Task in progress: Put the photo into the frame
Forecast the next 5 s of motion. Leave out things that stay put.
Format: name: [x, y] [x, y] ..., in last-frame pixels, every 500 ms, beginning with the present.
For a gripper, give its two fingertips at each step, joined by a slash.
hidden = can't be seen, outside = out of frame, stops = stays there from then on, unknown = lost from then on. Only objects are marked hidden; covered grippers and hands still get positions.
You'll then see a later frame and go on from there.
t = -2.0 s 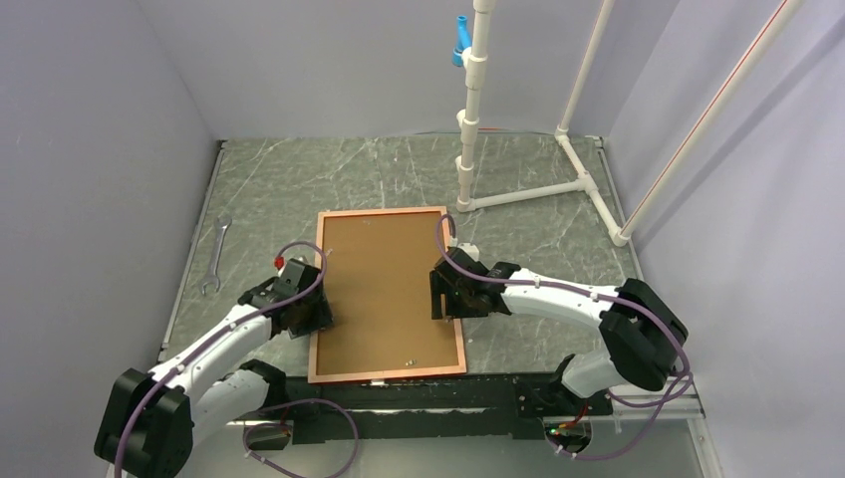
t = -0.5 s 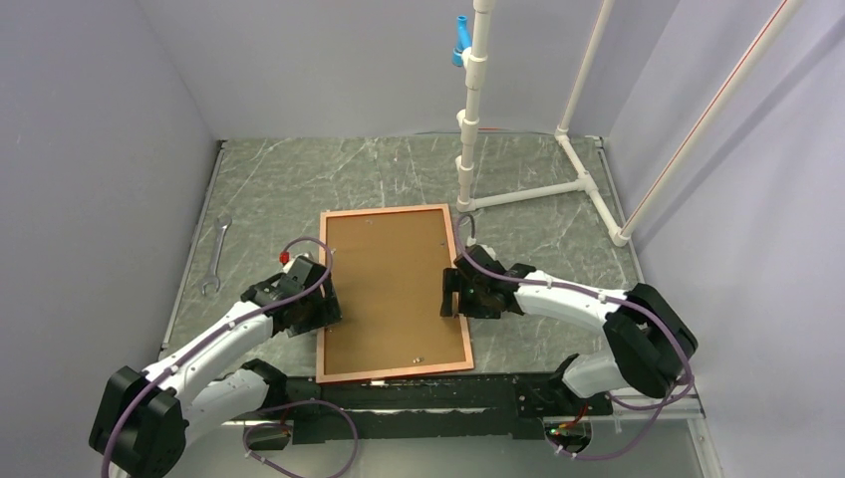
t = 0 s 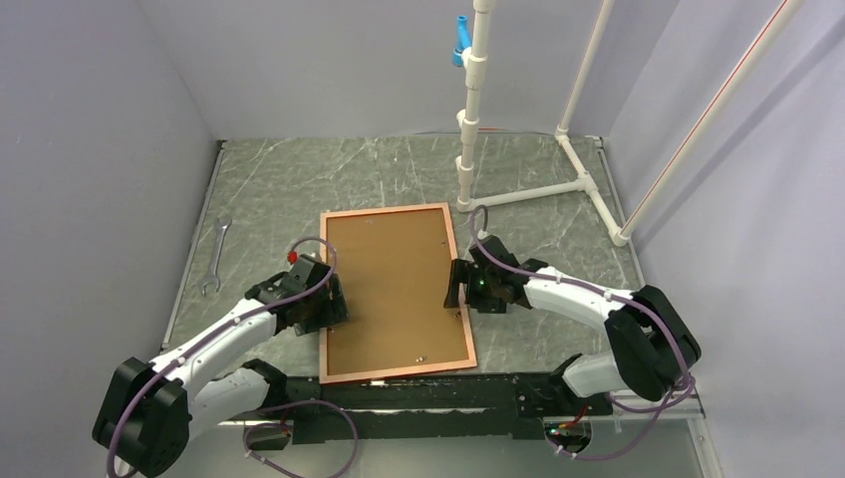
red picture frame with brown backing: [391, 287] [395, 289] [413, 305] [424, 306] stops
robot's left gripper: [320, 327]/[348, 317] [326, 331]/[352, 323] [339, 339]/[366, 333] [352, 343]/[386, 337] [346, 309]/[377, 300] [349, 303]/[380, 293] [348, 312]/[378, 301] [352, 310]/[381, 300] [352, 310]/[382, 300] [347, 297]/[377, 288] [346, 269]/[374, 264]
robot's right gripper: [445, 305]/[477, 309] [436, 317]/[468, 317] [452, 339]/[485, 341] [470, 321]/[504, 330] [475, 282]/[508, 292] [469, 260]/[500, 266] [476, 262]/[498, 266] [484, 260]/[489, 261] [481, 259]/[491, 261] [463, 251]/[495, 258] [467, 270]/[500, 277]

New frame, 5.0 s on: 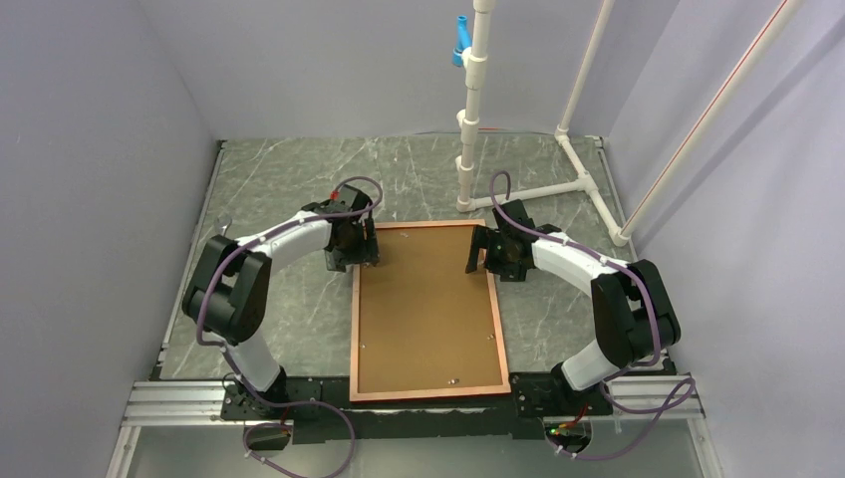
red picture frame with brown backing: [425, 306] [425, 306] [425, 306] [425, 306] [425, 306] [421, 306] [408, 302] [405, 295] [403, 290] stops
robot's left gripper: [346, 269]/[374, 264] [350, 265]/[369, 263] [358, 262]/[359, 262] [355, 265]/[376, 260] [345, 295]/[362, 291] [358, 300]/[359, 300] [335, 307]/[336, 307] [331, 310]/[332, 310] [341, 309]/[341, 309] [348, 308]/[349, 307] [349, 307]/[350, 307]
robot's right gripper: [467, 270]/[500, 277] [467, 269]/[499, 277] [467, 269]/[499, 277] [467, 270]/[500, 277] [473, 281]/[507, 288] [461, 291]/[495, 296] [434, 277]/[468, 278] [433, 256]/[469, 258] [465, 301]/[499, 310] [460, 321]/[492, 332] [464, 335]/[496, 344]

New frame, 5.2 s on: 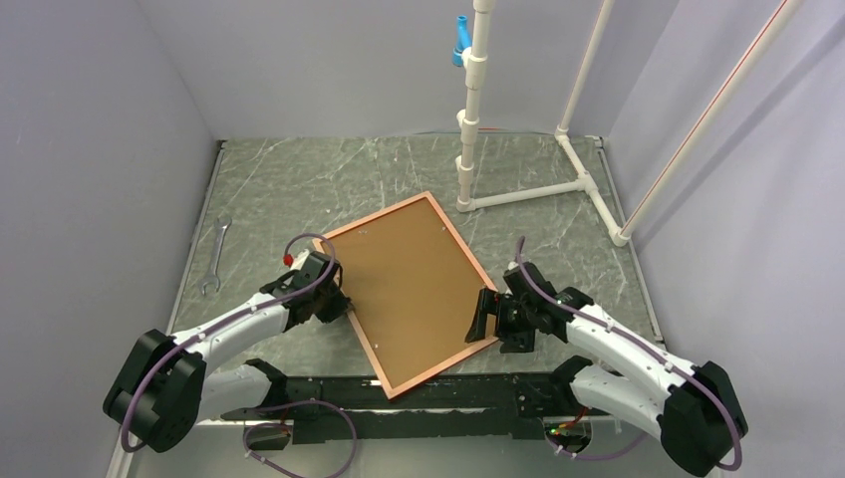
red picture frame with brown backing: [409, 288] [413, 285] [413, 277] [411, 271] [409, 270] [405, 275] [400, 291] [413, 290] [416, 289] stops
robot's left gripper: [349, 307]/[350, 307] [352, 308]/[353, 307] [373, 325]/[385, 319] [378, 345]/[410, 335] [366, 291]/[398, 279] [344, 301]/[376, 288] [331, 303]/[364, 289] [298, 307]/[330, 290] [308, 311]/[337, 296] [329, 323]/[356, 311] [322, 332]/[353, 317]
robot's right gripper: [467, 339]/[500, 348] [468, 326]/[502, 337] [480, 306]/[516, 316] [469, 289]/[503, 298] [462, 311]/[490, 318] [473, 312]/[477, 313] [487, 306]/[489, 306] [500, 299]/[514, 301] [484, 299]/[511, 304] [485, 282]/[515, 286] [484, 269]/[518, 275]

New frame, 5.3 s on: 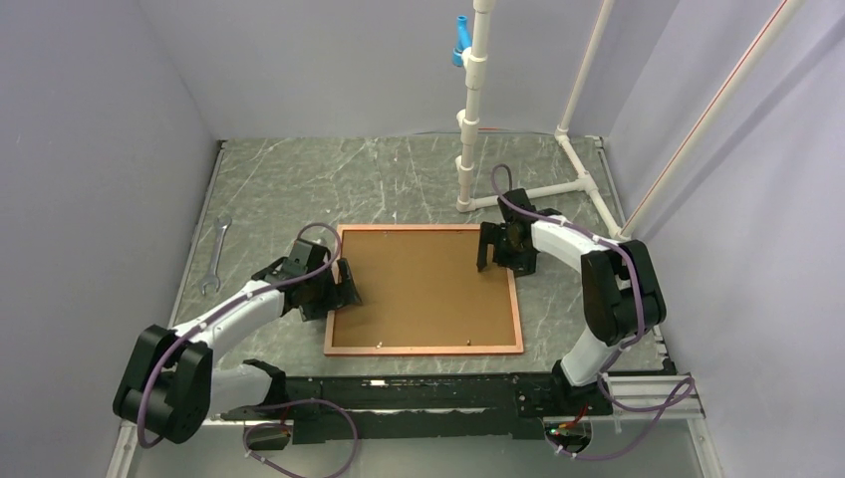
red picture frame with brown backing: [424, 287] [415, 305] [413, 306] [413, 306] [413, 306] [413, 306] [413, 306] [415, 306] stops
robot's left gripper: [329, 314]/[361, 302] [317, 330]/[348, 319] [314, 335]/[347, 322] [314, 335]/[347, 323] [314, 335]/[347, 323] [313, 334]/[347, 323] [307, 334]/[339, 325] [311, 325]/[336, 318] [322, 318]/[323, 318] [316, 332]/[341, 323] [326, 339]/[351, 330]
robot's right gripper: [478, 269]/[511, 275] [471, 296]/[504, 296] [475, 292]/[506, 295] [490, 285]/[505, 287] [502, 285]/[504, 285] [489, 270]/[522, 277] [487, 295]/[519, 302] [485, 296]/[517, 304] [485, 297]/[517, 304] [487, 299]/[520, 307] [483, 303]/[514, 312]

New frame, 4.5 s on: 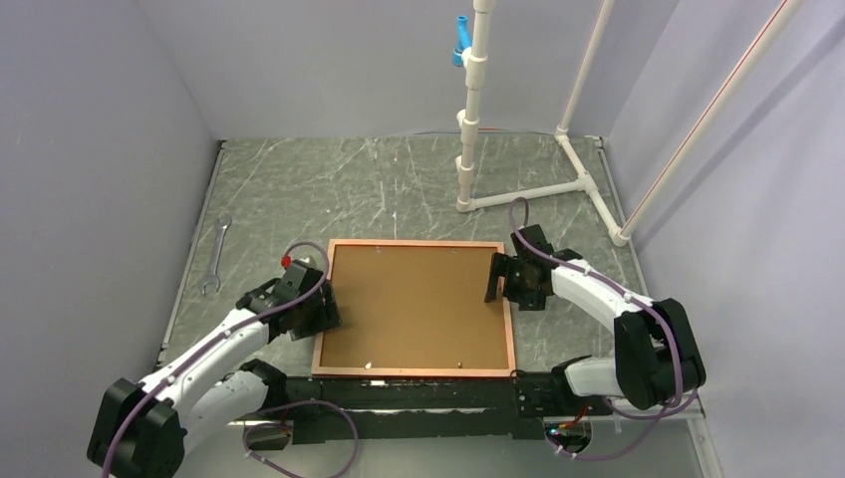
red picture frame with brown backing: [416, 305] [421, 305] [412, 287] [409, 287] [409, 284] [410, 280] [405, 270] [403, 267] [397, 264] [387, 262] [375, 262]
robot's left gripper: [316, 331]/[341, 323] [326, 339]/[350, 330] [317, 315]/[342, 305] [303, 301]/[335, 291] [336, 310]/[365, 311] [372, 312]/[402, 333] [399, 316]/[425, 351] [389, 307]/[412, 337] [385, 306]/[395, 319] [375, 301]/[384, 312] [372, 298]/[380, 308]
robot's right gripper: [487, 299]/[519, 306] [483, 303]/[514, 312] [470, 291]/[503, 298] [475, 305]/[510, 312] [487, 332]/[508, 338] [496, 330]/[498, 331] [494, 313]/[496, 313] [492, 307]/[495, 308] [488, 306]/[490, 306] [475, 285]/[495, 289] [475, 263]/[499, 257]

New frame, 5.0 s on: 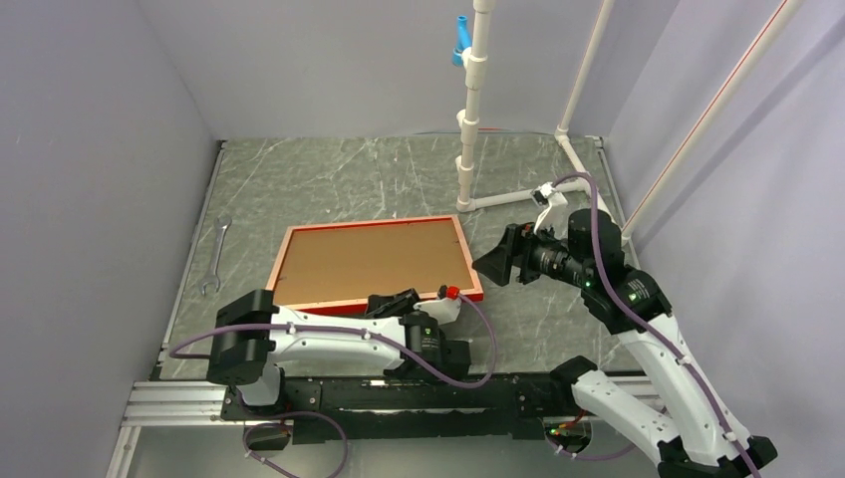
red picture frame with brown backing: [374, 261] [368, 260] [368, 261] [368, 261] [368, 261] [368, 260] [368, 261] [365, 253] [360, 242] [366, 232] [374, 225]
robot's left gripper: [372, 298]/[380, 307] [368, 292]/[378, 302] [370, 293]/[379, 303] [370, 293]/[380, 303] [370, 293]/[380, 304] [370, 294]/[379, 304] [355, 281]/[386, 306] [351, 267]/[397, 290] [345, 269]/[389, 290] [348, 276]/[392, 295] [347, 281]/[391, 295]
robot's right gripper: [474, 263]/[497, 255] [482, 284]/[505, 249] [476, 310]/[487, 260] [469, 316]/[470, 276] [455, 309]/[457, 277] [456, 292]/[459, 273] [456, 292]/[458, 276] [451, 288]/[454, 273] [443, 279]/[446, 265] [433, 252]/[439, 243] [429, 243]/[436, 237]

